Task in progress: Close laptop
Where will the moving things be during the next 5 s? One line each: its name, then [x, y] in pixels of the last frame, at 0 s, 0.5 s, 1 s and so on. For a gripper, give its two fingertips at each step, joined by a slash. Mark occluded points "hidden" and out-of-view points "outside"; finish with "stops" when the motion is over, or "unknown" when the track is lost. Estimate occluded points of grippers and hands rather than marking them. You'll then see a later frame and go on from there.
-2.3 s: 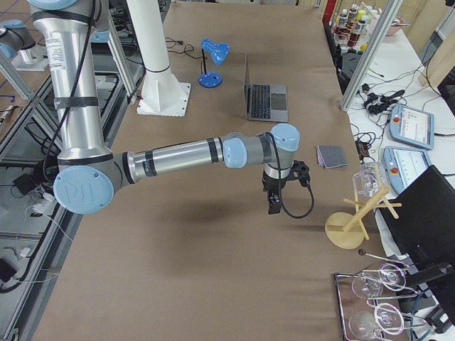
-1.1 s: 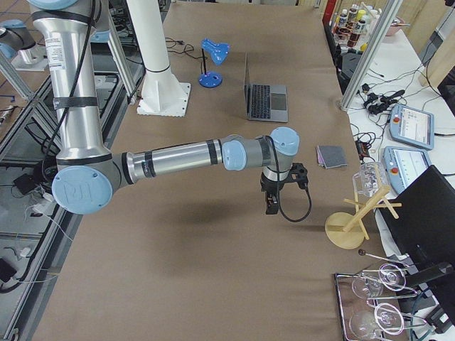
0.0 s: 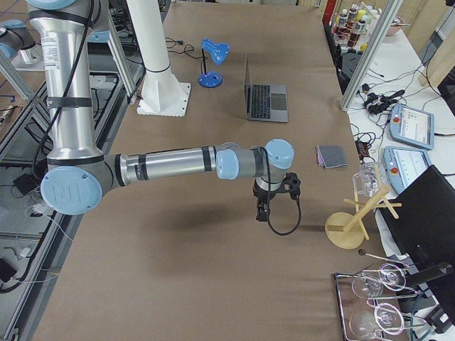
left gripper: [262, 221]/[262, 219] [261, 209]/[261, 207] [261, 196]/[261, 194] [261, 184]/[261, 182] [254, 149]/[254, 147] [248, 115]/[248, 112] [238, 105]/[238, 103] [229, 96]/[229, 94] [234, 94]/[234, 92] [242, 92]/[242, 91] [252, 89]/[252, 88]
right gripper: outside outside outside [252, 11]/[252, 9] [252, 27]/[252, 26] [250, 43]/[250, 41] [242, 47]/[242, 46] [234, 51]/[234, 50] [235, 53]/[235, 52] [239, 54]/[239, 53] [249, 53]/[249, 52]

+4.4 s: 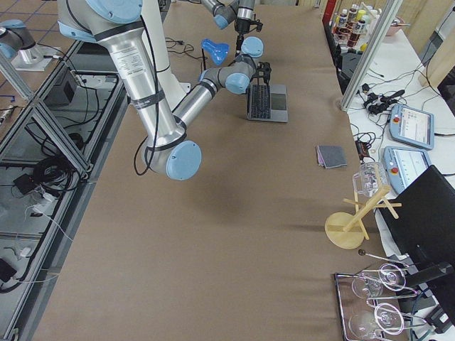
left gripper: [240, 93]/[240, 92] [250, 90]/[250, 89] [264, 92]/[264, 91] [279, 98]/[279, 96] [285, 104]/[285, 103] [287, 111]/[287, 110] [294, 107]/[294, 106] [291, 131]/[291, 130] [283, 170]/[283, 168] [276, 208]/[276, 206] [270, 227]/[270, 225]
right gripper: [237, 55]/[237, 53] [247, 54]/[247, 52] [258, 57]/[258, 56] [271, 64]/[271, 62] [278, 71]/[278, 70] [283, 79]/[283, 78] [290, 72]/[290, 70] outside outside outside outside

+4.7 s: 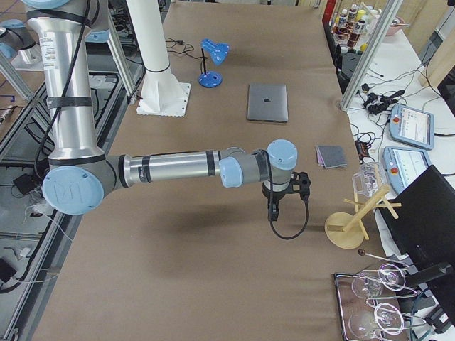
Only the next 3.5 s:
left gripper: [273, 221]/[273, 219] [268, 230]/[268, 228] [263, 239]/[263, 236] [259, 245]/[259, 243] stops

